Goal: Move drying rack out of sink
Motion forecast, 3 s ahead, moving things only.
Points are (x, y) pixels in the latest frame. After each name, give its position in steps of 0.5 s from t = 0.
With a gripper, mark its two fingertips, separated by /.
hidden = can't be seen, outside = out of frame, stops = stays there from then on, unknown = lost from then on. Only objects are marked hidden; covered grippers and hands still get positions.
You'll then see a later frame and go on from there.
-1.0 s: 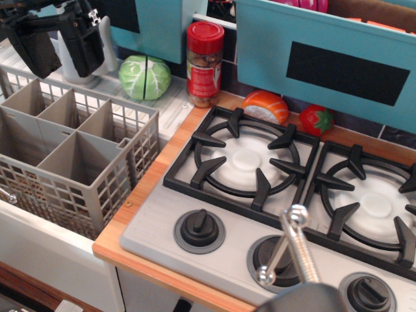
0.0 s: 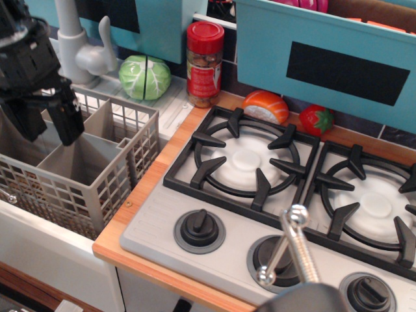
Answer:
gray plastic drying rack: (49, 146) (49, 146) (49, 146) (47, 134) (51, 101) (106, 112) (192, 148)
black robot gripper: (32, 140)/(70, 144) (39, 158)/(76, 173) (53, 167)/(67, 175) (53, 150)/(66, 157) (57, 93)/(70, 99) (126, 101)/(141, 105) (238, 159)/(254, 164)

